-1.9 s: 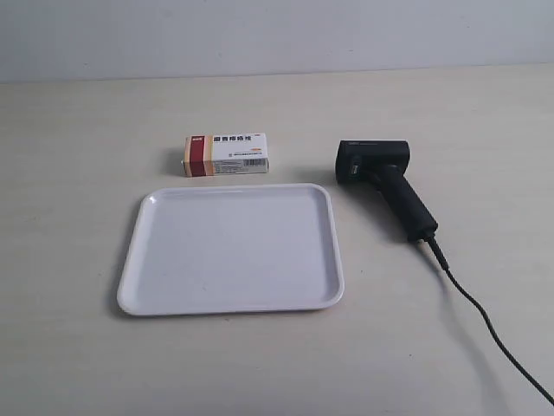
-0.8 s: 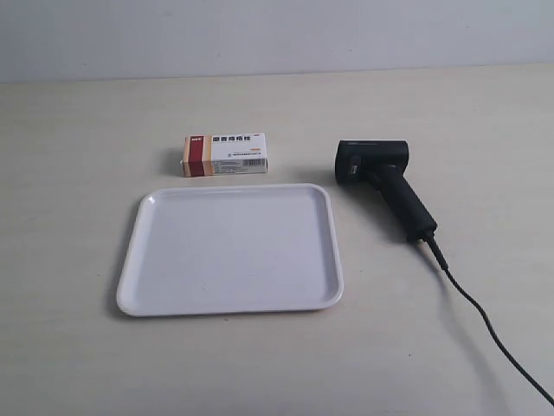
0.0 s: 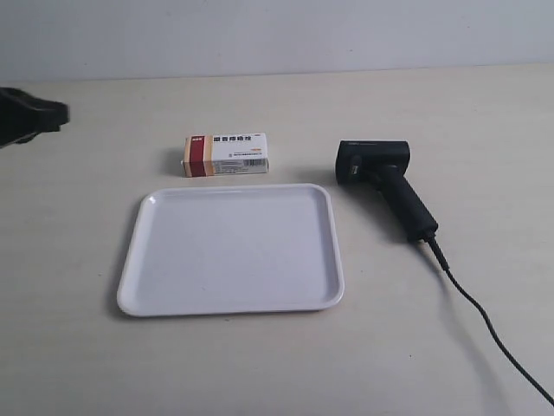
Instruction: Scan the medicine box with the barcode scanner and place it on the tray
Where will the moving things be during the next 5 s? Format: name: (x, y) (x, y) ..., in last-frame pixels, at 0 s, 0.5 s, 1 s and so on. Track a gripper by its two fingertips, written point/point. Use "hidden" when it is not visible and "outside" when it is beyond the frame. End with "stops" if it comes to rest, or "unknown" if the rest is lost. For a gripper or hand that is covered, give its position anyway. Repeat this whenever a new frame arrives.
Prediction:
white and red medicine box: (226, 154) (226, 154) (226, 154) (227, 154) (229, 152) (214, 138) (206, 162) (205, 168) (203, 190) (203, 201) (206, 200)
black barcode scanner: (388, 185) (388, 185) (388, 185) (388, 185) (388, 185) (388, 185) (388, 185) (390, 181) (406, 177) (419, 175) (429, 175)
robot's left gripper: (70, 112)/(71, 112) (198, 104)/(211, 122) (227, 114)/(253, 155) (233, 136)/(256, 175) (238, 139)/(252, 162) (227, 97)/(235, 130) (213, 150)/(221, 184) (213, 150)/(221, 184) (210, 163)/(216, 199) (211, 184)/(211, 225) (212, 185)/(213, 225)
robot's right gripper: outside outside outside outside outside (546, 72)/(550, 72) (374, 158)/(431, 147) (364, 180)/(411, 168) (401, 174)/(441, 147) (385, 176)/(425, 149) (389, 192)/(428, 164)

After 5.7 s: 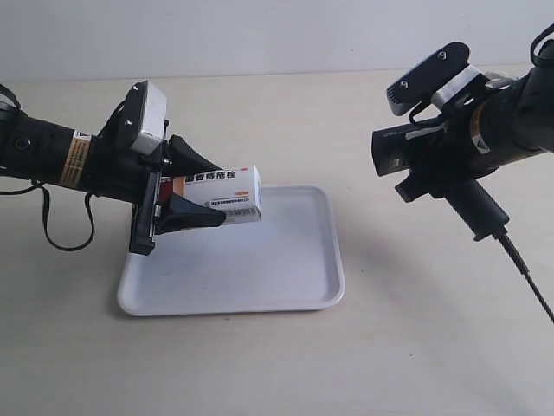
white and red medicine box: (210, 198) (215, 201) (217, 206) (222, 229) (221, 228) (220, 225) (216, 221) stops
black barcode scanner: (441, 175) (430, 179) (410, 185) (389, 211) (392, 214) (405, 210) stops
robot's left gripper: (226, 179)/(226, 220) (232, 180)/(232, 221) (228, 184)/(233, 220) (230, 212)/(241, 246) (223, 207)/(241, 252) (216, 193)/(235, 238) (207, 151)/(217, 170) (132, 110)/(132, 111) outside outside outside
robot's right gripper: (412, 175)/(455, 145) (410, 179)/(452, 149) (379, 191)/(419, 165) (364, 208)/(403, 188) (368, 214)/(406, 194) (371, 206)/(426, 186) (408, 98)/(484, 77) (536, 1)/(537, 1) (528, 71)/(529, 71) stops

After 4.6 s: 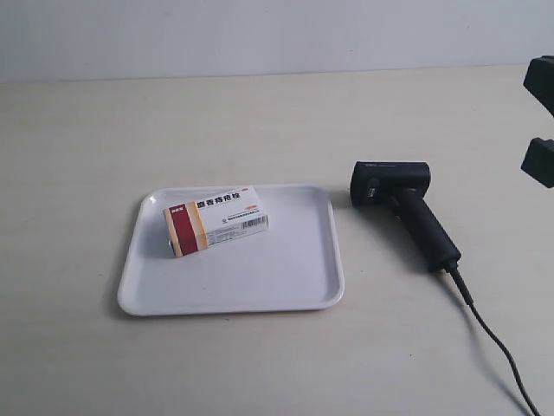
robot's right gripper: (528, 71)/(529, 71) (528, 71)/(529, 71) (528, 71)/(529, 71) (528, 71)/(529, 71) (528, 71)/(529, 71) (528, 71)/(529, 71) (530, 93)/(531, 93) outside outside outside outside

